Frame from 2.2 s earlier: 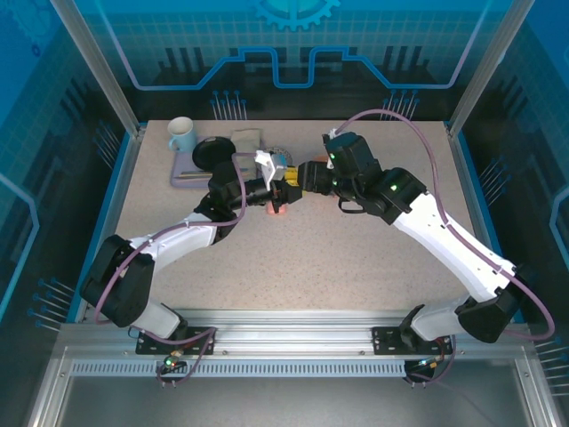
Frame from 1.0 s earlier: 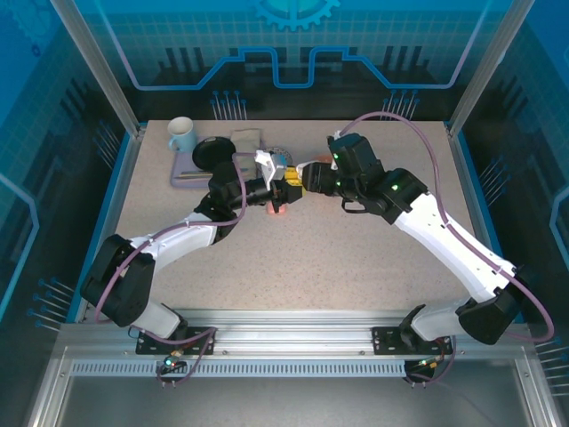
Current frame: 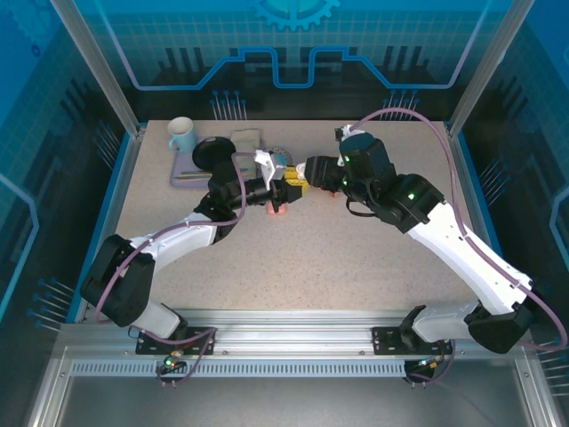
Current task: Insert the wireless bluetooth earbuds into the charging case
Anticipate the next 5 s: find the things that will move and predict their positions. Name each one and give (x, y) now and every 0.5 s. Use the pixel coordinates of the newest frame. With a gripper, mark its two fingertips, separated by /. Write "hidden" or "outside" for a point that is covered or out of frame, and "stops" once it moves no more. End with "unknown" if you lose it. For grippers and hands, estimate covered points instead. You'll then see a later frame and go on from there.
robot's right gripper: (311, 165)/(332, 166) (304, 170)/(324, 171) (313, 170)/(333, 171) (316, 172)/(335, 174) (312, 174)/(330, 176) (304, 174)/(323, 175) (306, 171)/(325, 172) (312, 174)/(331, 175) (309, 172)/(327, 173) (304, 170)/(322, 171) (293, 181)/(312, 180)

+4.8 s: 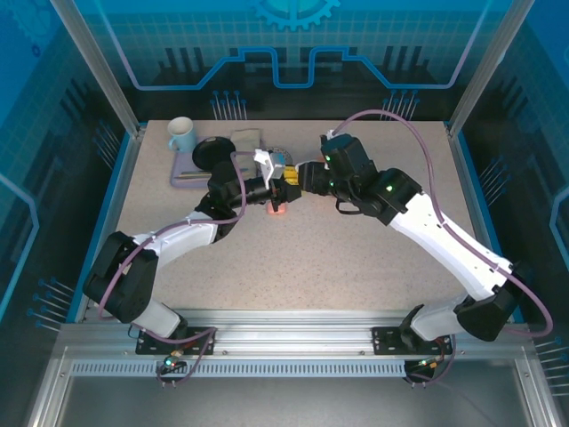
robot's right gripper: (304, 173)/(322, 174) (301, 174)/(320, 173) (308, 164)/(323, 163) (299, 170)/(311, 169) (301, 173)/(311, 172) (298, 176)/(308, 175) (302, 173)/(305, 173) (303, 173)/(306, 173) (311, 176)/(311, 176) (313, 166)/(318, 167) (308, 157)/(321, 159)

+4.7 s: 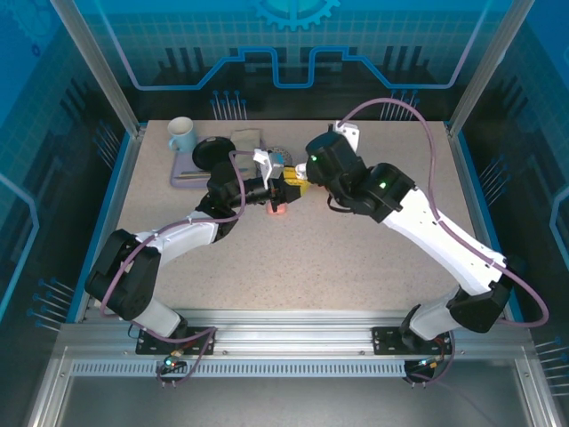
white earbud charging case: (308, 173) hidden hidden hidden hidden hidden hidden (310, 181) (311, 183) (312, 185) (314, 188)
robot's left gripper: (307, 176)/(309, 182) (308, 182)/(310, 187) (307, 184)/(309, 189) (307, 185)/(309, 190) (307, 184)/(309, 190) (307, 184)/(309, 189) (307, 184)/(309, 189) (307, 184)/(309, 189) (308, 185)/(309, 191) (310, 186)/(311, 192) (311, 191)/(312, 196)
robot's right gripper: (317, 159)/(328, 161) (297, 170)/(306, 170) (287, 188)/(295, 187) (305, 184)/(312, 184) (301, 185)/(307, 185) (298, 184)/(304, 185) (306, 180)/(311, 180) (321, 163)/(327, 165) (303, 160)/(315, 161) (308, 180)/(315, 181) (332, 185)/(344, 188)

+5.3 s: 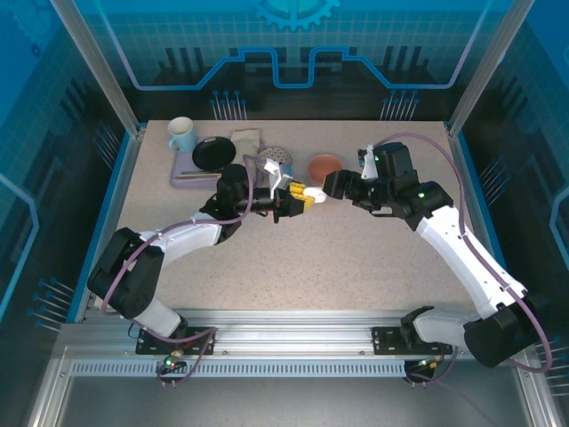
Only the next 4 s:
white earbud charging case: (315, 195) (321, 201) (324, 229) (323, 234) stops
robot's left gripper: (312, 194)/(313, 200) (318, 202)/(319, 206) (320, 230)/(323, 231) (319, 236)/(323, 235) (308, 231)/(327, 230) (277, 192)/(301, 193) (196, 182)/(228, 186) (183, 204)/(213, 204) (189, 200)/(218, 201)
robot's right gripper: (326, 186)/(345, 193) (331, 184)/(349, 197) (342, 207)/(362, 219) (342, 214)/(362, 226) (341, 216)/(361, 226) (343, 210)/(372, 222) (383, 188)/(417, 192) (370, 203)/(400, 200) (367, 202)/(396, 198)

